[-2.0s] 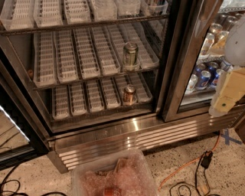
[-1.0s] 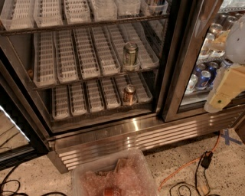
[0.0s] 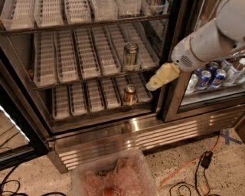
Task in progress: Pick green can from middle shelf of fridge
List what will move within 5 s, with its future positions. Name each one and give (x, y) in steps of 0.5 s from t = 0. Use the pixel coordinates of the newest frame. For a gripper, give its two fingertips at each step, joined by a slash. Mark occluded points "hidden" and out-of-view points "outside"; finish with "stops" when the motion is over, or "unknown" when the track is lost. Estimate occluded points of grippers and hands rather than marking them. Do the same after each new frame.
robot gripper: (149, 88)/(174, 52) (142, 87)/(170, 53) (141, 87)/(170, 54) (131, 88)/(160, 59) (120, 88)/(152, 62) (114, 90)/(146, 67) (113, 88)/(146, 67) (110, 84)/(144, 66) (108, 78)/(143, 68) (108, 72)/(146, 62) (106, 70)/(146, 59)

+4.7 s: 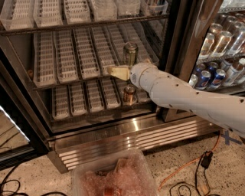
robot gripper: (108, 70)/(147, 60) (106, 70)/(145, 59) (106, 71)/(144, 58) (107, 72)/(143, 58) (107, 70)/(143, 56) (107, 66)/(142, 52) (108, 64)/(141, 51) (110, 62)/(139, 51) (115, 58)/(137, 51) (119, 56)/(137, 51) (119, 56)/(137, 51)

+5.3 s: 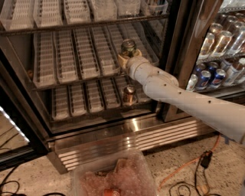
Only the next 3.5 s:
green can: (129, 52) (129, 52) (130, 52) (129, 49) (127, 45) (127, 45) (129, 50) (135, 50)
robot gripper: (119, 55)/(137, 49) (119, 55)/(137, 49) (120, 54)/(138, 49) (118, 52)/(137, 46) (116, 51)/(136, 42) (115, 52)/(136, 41) (119, 59)/(139, 44) (125, 59)/(144, 44)

